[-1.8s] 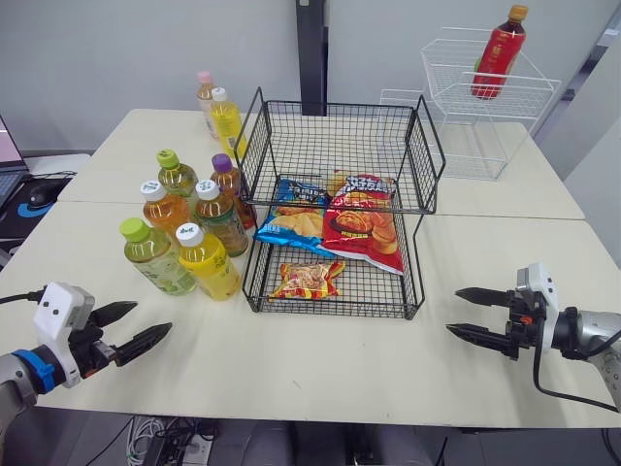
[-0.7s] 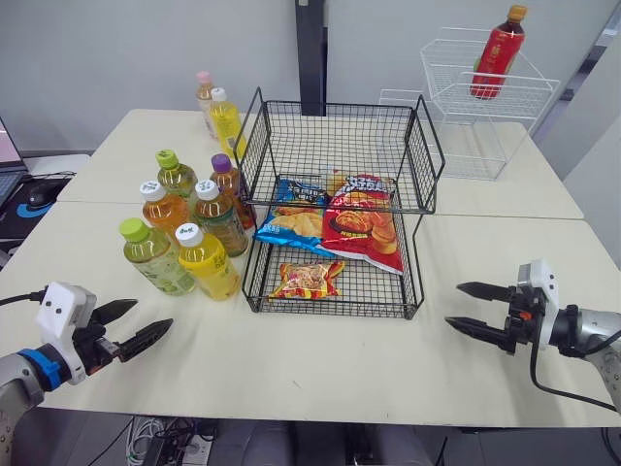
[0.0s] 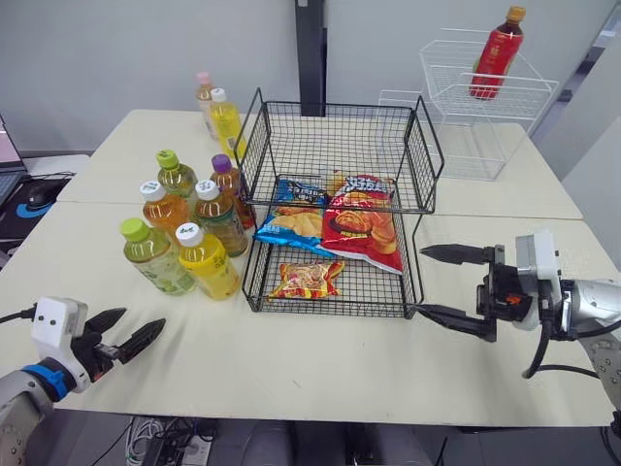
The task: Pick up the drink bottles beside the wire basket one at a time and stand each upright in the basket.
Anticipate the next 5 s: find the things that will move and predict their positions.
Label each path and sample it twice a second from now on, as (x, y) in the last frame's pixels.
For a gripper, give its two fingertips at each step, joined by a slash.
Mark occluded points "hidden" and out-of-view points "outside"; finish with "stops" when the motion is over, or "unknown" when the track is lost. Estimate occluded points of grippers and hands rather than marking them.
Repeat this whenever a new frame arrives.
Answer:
pale green plum tea bottle: (157, 259) (157, 259) (157, 259) (157, 259) (157, 259) (157, 259) (157, 259) (157, 259) (157, 259) (116, 262) (126, 166)
left gripper: (126, 309)/(165, 318) (116, 312)/(156, 321) (104, 316)/(147, 323) (93, 320)/(140, 324) (82, 283)/(135, 289) (95, 236)/(147, 243) (114, 226)/(163, 234) (122, 224)/(170, 231) (129, 220)/(160, 224) (88, 211)/(120, 218) (89, 85)/(123, 98)
right gripper: (420, 250)/(410, 306) (377, 223)/(373, 289) (350, 220)/(350, 289) (348, 235)/(346, 298) (346, 226)/(341, 290) (345, 224)/(339, 288) (346, 223)/(340, 286) (347, 223)/(341, 286) (347, 223)/(341, 286) (355, 221)/(345, 286) (383, 198)/(357, 259)

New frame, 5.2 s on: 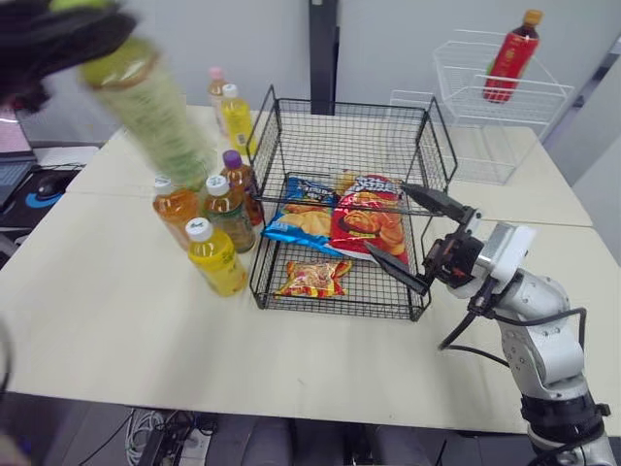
pale green plum tea bottle: (146, 102) (315, 90) (372, 103) (381, 108) (385, 110) stops
left gripper: (105, 4)/(138, 19) (312, 10)/(338, 32) (377, 36)/(401, 56) (352, 26)/(381, 37) (313, 4)/(349, 6) (148, 60)/(196, 68) (43, 226)/(95, 226) (25, 290)/(80, 287) (60, 217)/(115, 220) (113, 190)/(161, 196) (142, 181)/(186, 188)
right gripper: (399, 184)/(364, 242) (413, 180)/(367, 228) (426, 180)/(375, 222) (421, 182)/(371, 224) (413, 184)/(364, 228) (367, 208)/(341, 265) (335, 228)/(324, 290) (327, 232)/(320, 294) (329, 230)/(321, 293) (334, 234)/(323, 295) (338, 238)/(325, 297)

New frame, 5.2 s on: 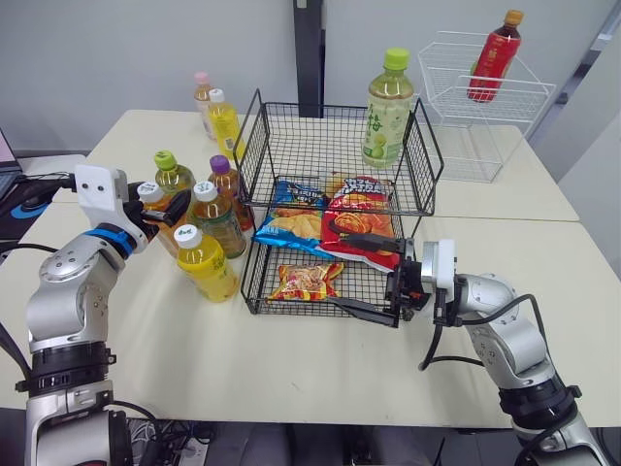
orange drink bottle with white cap: (168, 220) (168, 220) (163, 226) (189, 130) (215, 34) (288, 70) (337, 104) (343, 103) stops
left gripper: (147, 183)/(190, 189) (154, 177)/(176, 182) (146, 183)/(167, 186) (163, 91)/(188, 93) (180, 0)/(209, 0) (280, 16)/(305, 23) (344, 35)/(365, 52) (292, 5)/(326, 30) (84, 96)/(136, 94) (30, 221)/(89, 216) (70, 228)/(124, 224)
right gripper: (340, 239)/(325, 298) (336, 233)/(323, 293) (335, 233)/(323, 292) (348, 205)/(326, 267) (361, 177)/(329, 242) (380, 175)/(338, 225) (393, 174)/(346, 219) (402, 181)/(355, 224) (357, 209)/(330, 263) (332, 232)/(319, 292) (329, 229)/(315, 290)

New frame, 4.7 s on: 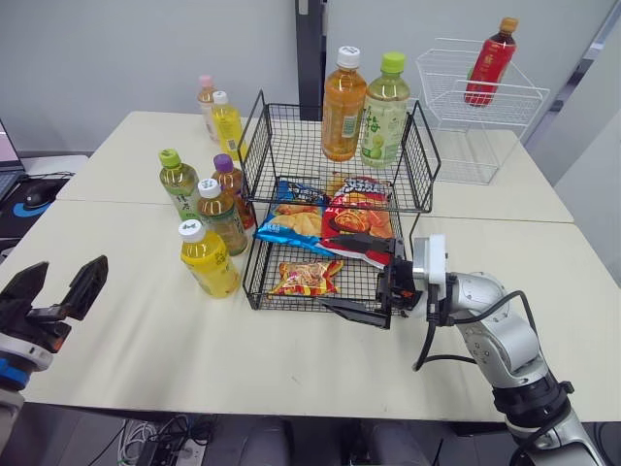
green tea bottle with green cap: (180, 190) (180, 190) (180, 190) (180, 190) (176, 190) (156, 127) (227, 28) (284, 73) (287, 84) (290, 95) (290, 95)
left gripper: (48, 262)/(106, 255) (84, 204)/(136, 202) (120, 157)/(165, 159) (151, 149)/(187, 153) (158, 146)/(184, 150) (128, 82)/(153, 87) (200, 0)/(228, 2) (269, 1)/(295, 13) (215, 5)/(251, 22) (161, 10)/(207, 31) (33, 206)/(94, 218)
right gripper: (327, 239)/(316, 299) (331, 223)/(315, 283) (335, 211)/(314, 270) (342, 210)/(318, 267) (345, 209)/(321, 266) (358, 197)/(327, 253) (374, 172)/(332, 227) (384, 170)/(339, 222) (379, 173)/(335, 225) (374, 175)/(332, 227) (340, 216)/(329, 277)

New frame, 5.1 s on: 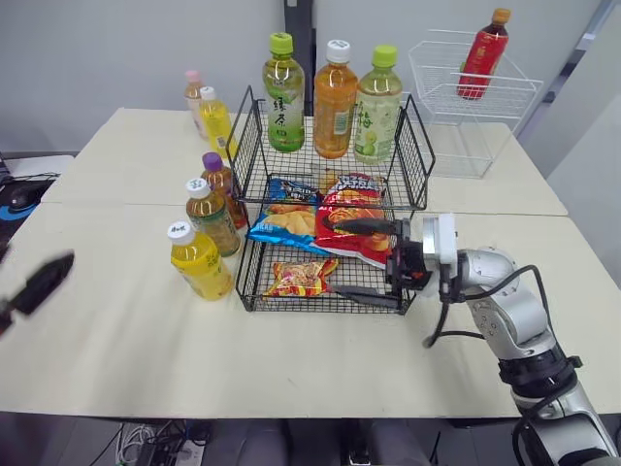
yellow drink bottle with white cap: (207, 263) (207, 263) (207, 263) (204, 263) (192, 265) (144, 192) (187, 149) (295, 138) (385, 130) (398, 131) (398, 131)
left gripper: (10, 244)/(74, 253) (56, 280)/(115, 291) (162, 215)/(206, 232) (198, 213)/(231, 229) (187, 215)/(208, 225) (117, 106)/(146, 119) (163, 54)/(194, 70) (297, 57)/(322, 76) (407, 55)/(428, 78) (398, 29)/(428, 64) (293, 27)/(330, 59)
right gripper: (333, 225)/(329, 287) (329, 244)/(333, 307) (337, 236)/(324, 293) (346, 236)/(328, 293) (346, 232)/(330, 290) (351, 198)/(327, 258) (371, 187)/(336, 241) (399, 195)/(355, 237) (427, 199)/(374, 232) (441, 185)/(385, 223) (405, 173)/(357, 221)

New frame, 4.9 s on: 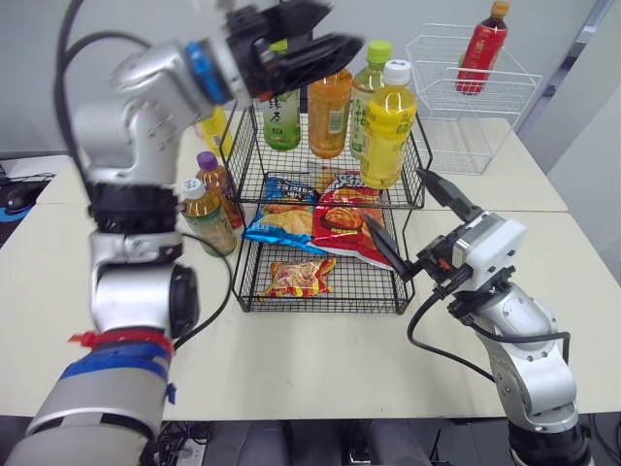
amber tea bottle with dark green label: (219, 220) (219, 220) (219, 220) (219, 220) (219, 220) (219, 220) (219, 218) (132, 180) (236, 123) (310, 99) (338, 122)
left gripper: (331, 8)/(364, 42) (142, 106)/(192, 127) (104, 288)/(155, 297) (135, 208)/(185, 219) (168, 184)/(210, 197) (200, 175)/(233, 187) (202, 179)/(223, 185) (91, 110)/(119, 125) (216, 44)/(243, 62) (306, 17)/(331, 39) (343, 49)/(365, 80)
right gripper: (417, 169)/(364, 215) (355, 189)/(328, 246) (332, 210)/(314, 266) (335, 206)/(317, 262) (344, 204)/(322, 257) (354, 201)/(329, 252) (355, 201)/(331, 253) (352, 188)/(323, 245) (382, 170)/(341, 222) (403, 159)/(353, 206) (410, 158)/(357, 203)

